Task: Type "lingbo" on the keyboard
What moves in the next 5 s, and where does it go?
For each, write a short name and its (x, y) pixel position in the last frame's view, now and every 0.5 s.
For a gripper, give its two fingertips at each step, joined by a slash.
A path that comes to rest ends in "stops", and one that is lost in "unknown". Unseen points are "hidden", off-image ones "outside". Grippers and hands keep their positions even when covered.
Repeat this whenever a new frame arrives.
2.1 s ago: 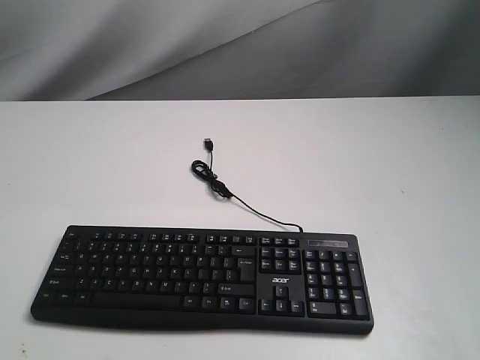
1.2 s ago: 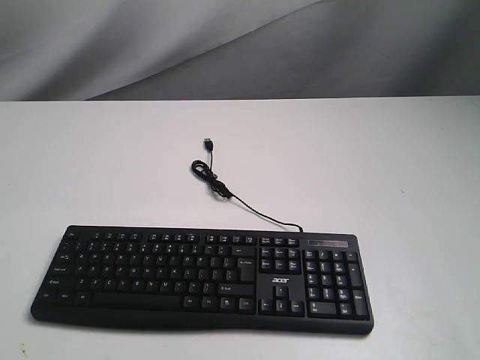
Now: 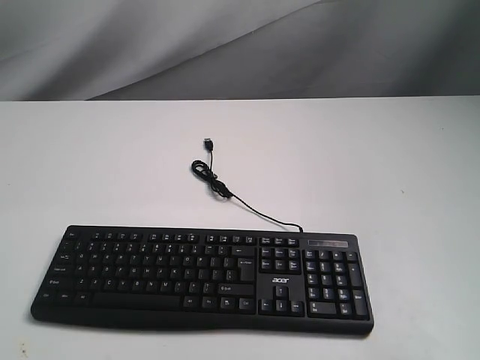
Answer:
robot's right gripper: outside outside (263, 132)/(263, 132) (186, 240)/(186, 240) (180, 261)/(180, 261) (180, 268)/(180, 268) (181, 268)/(181, 268) (183, 269)/(183, 269) (185, 272)/(185, 272) (175, 253)/(175, 253) (173, 249)/(173, 249)

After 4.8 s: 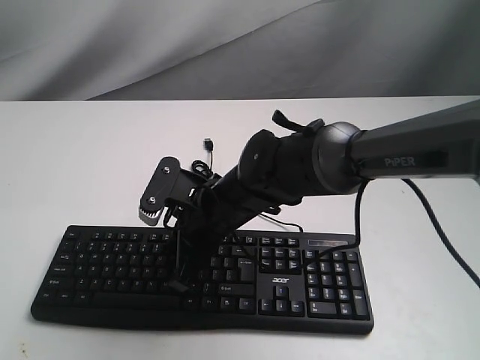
robot's right gripper: (173, 249)/(173, 249) (172, 250)/(172, 250) (172, 251)/(172, 251) (170, 257)/(170, 257) (171, 259)/(171, 259) (163, 255)/(163, 255) (145, 276)/(145, 276) (145, 285)/(145, 285) (146, 286)/(146, 286) (144, 280)/(144, 280) (128, 264)/(128, 264)

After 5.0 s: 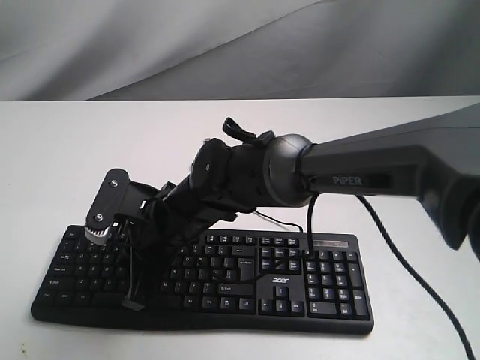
robot's right gripper: (128, 264)/(128, 264) (130, 268)/(130, 268) (131, 269)/(131, 269) (127, 258)/(127, 258) (134, 278)/(134, 278) (133, 274)/(133, 274) (135, 279)/(135, 279) (134, 281)/(134, 281) (134, 284)/(134, 284) (178, 250)/(178, 250) (180, 251)/(180, 251)

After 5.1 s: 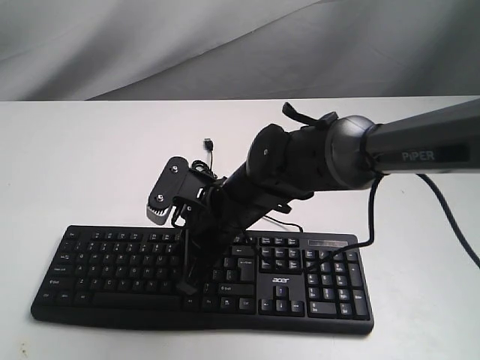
robot's right gripper: (181, 253)/(181, 253) (180, 253)/(180, 253) (182, 259)/(182, 259) (183, 260)/(183, 260) (177, 237)/(177, 237) (199, 33)/(199, 33) outside outside outside outside outside

